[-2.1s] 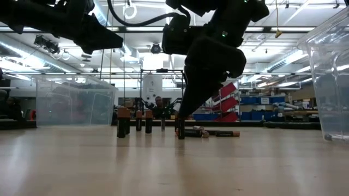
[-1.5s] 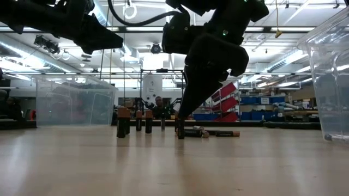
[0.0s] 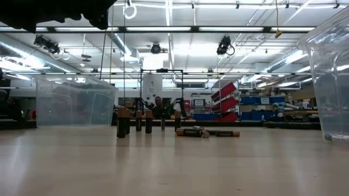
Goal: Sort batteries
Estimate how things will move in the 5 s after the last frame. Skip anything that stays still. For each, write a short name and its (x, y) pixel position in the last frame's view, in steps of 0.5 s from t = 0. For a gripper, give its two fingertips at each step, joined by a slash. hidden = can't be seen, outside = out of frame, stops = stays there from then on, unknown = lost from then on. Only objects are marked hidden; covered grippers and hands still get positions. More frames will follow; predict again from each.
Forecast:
slim black and copper battery: hidden hidden hidden hidden (91, 36) (87, 48) (80, 66) (73, 89) (63, 125) (59, 125) (59, 125)
robot's left gripper: outside outside outside outside (105, 34)/(106, 34) (86, 54)/(87, 54) (68, 80)/(68, 80) (77, 82)/(78, 82) (108, 57)/(105, 52) (121, 65)/(115, 61) (122, 82)/(117, 80)
robot's right gripper: outside outside outside outside (180, 24)/(182, 24) (181, 22)/(182, 23) (179, 20)/(181, 22) (179, 22)/(180, 24) (170, 46)/(173, 48) stops

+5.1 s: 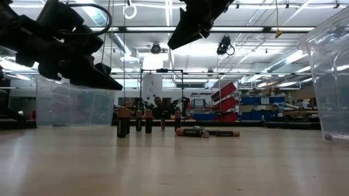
robot's left gripper: (122, 89)/(116, 88) (125, 104)/(120, 104) (126, 112)/(122, 113) (128, 115)/(124, 116) (129, 115)/(124, 116) (130, 113)/(125, 114) (130, 113)/(125, 113) (130, 113)/(126, 113) (133, 115)/(129, 115) stops

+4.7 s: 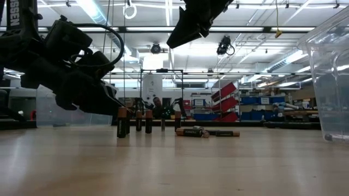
black and copper battery: (127, 121) (127, 121) (124, 91) (122, 61) (117, 40) (105, 53) (92, 65) (80, 97) (71, 124) stops
robot's left gripper: (132, 115)/(130, 115) (132, 115)/(130, 115) (133, 112)/(131, 112) (131, 72)/(130, 71) (119, 27)/(120, 25) (100, 41)/(102, 41) (89, 67)/(91, 67) (90, 66)/(93, 67) (90, 66)/(94, 67) (118, 42)/(119, 40) (123, 36)/(123, 34)
robot's right gripper: (168, 45)/(171, 46) (168, 45)/(171, 46) (169, 45)/(171, 46) (169, 45)/(171, 46) (168, 45)/(170, 46) (166, 42)/(169, 44) (166, 42)/(169, 44) (166, 42)/(168, 44) (166, 42)/(168, 43) (158, 55)/(161, 56) (143, 83)/(145, 83)

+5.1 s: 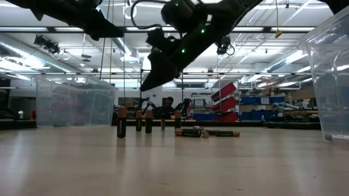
black and copper battery: (139, 121) (139, 121) (139, 121) (139, 121) (139, 121) (138, 120) (137, 95) (137, 63) (136, 60) (137, 61) (128, 58)
slim silver battery: (162, 123) (162, 123) (162, 123) (162, 123) (162, 123) (179, 127) (185, 128) (189, 128) stops
robot's left gripper: (123, 36)/(123, 34) (123, 36)/(123, 35) (123, 37)/(123, 35) (127, 45)/(127, 44) (131, 46)/(132, 44) (131, 46)/(132, 44) (131, 47)/(131, 45) (125, 52)/(123, 49) (140, 56)/(136, 53) (144, 59)/(141, 57) (135, 57)/(135, 57)
robot's right gripper: (141, 89)/(144, 88) (136, 104)/(141, 101) (136, 115)/(141, 112) (137, 115)/(140, 113) (136, 116)/(138, 114) (136, 128)/(138, 127) (135, 111)/(136, 111) (135, 71)/(136, 70) (135, 68)/(136, 67) (135, 68)/(136, 68) (139, 68)/(141, 68)

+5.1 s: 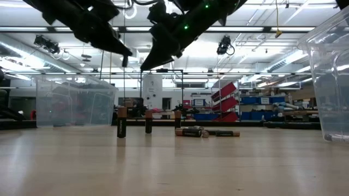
black and copper battery: (126, 57) (100, 63) (82, 75) (78, 94) (73, 114) (71, 125) stops
black and copper battery: (148, 121) (148, 121) (148, 121) (148, 121) (148, 121) (148, 121) (148, 121) (148, 121) (148, 121) (148, 121) (147, 113)
black and copper battery: (178, 121) (178, 121) (178, 121) (178, 121) (178, 121) (178, 121) (178, 121) (178, 121) (179, 123) (181, 126) (183, 127)
slim silver battery: (189, 128) (189, 128) (189, 128) (189, 128) (189, 128) (189, 128) (189, 128) (189, 128) (189, 128) (189, 128) (174, 128)
robot's left gripper: (130, 54)/(130, 54) (103, 49)/(104, 49) (87, 65)/(88, 65) (85, 65)/(90, 66) (104, 55)/(108, 53) (115, 47)/(116, 44) (116, 45)/(117, 42) (117, 47)/(118, 44) (119, 52)/(120, 50) stops
robot's right gripper: (142, 68)/(145, 68) (144, 62)/(146, 64) (143, 61)/(145, 63) (142, 60)/(145, 62) (145, 64)/(147, 66) (152, 84)/(153, 84) (143, 91)/(146, 91) (145, 106)/(148, 104) (147, 109)/(149, 107) (146, 123)/(148, 120) (144, 120)/(146, 119)

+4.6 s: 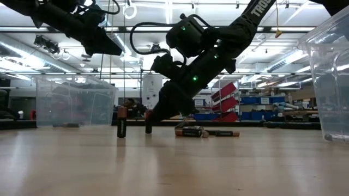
black and copper battery: (148, 121) (147, 111) (146, 104) hidden hidden hidden hidden (125, 28) (90, 56) (76, 65) (74, 105)
slim silver battery: (189, 128) (171, 127) (156, 127) (146, 126) (135, 125) (131, 125) (126, 125) (123, 125) (130, 125) (134, 125) (137, 125)
robot's left gripper: (120, 54)/(121, 52) (120, 54)/(121, 52) (123, 48)/(122, 45) (123, 20)/(116, 14) (136, 13)/(129, 8) (138, 9)/(132, 3) (137, 10)/(135, 9) (130, 30)/(129, 29) (85, 61)/(86, 61) (69, 69)/(70, 70) (68, 66)/(72, 68)
robot's right gripper: (145, 123)/(147, 120) (145, 120)/(146, 119) (142, 71)/(143, 71) outside outside outside outside/(130, 0) (147, 10)/(152, 9) (155, 14)/(160, 12) (155, 15)/(160, 14) (155, 18)/(160, 16)

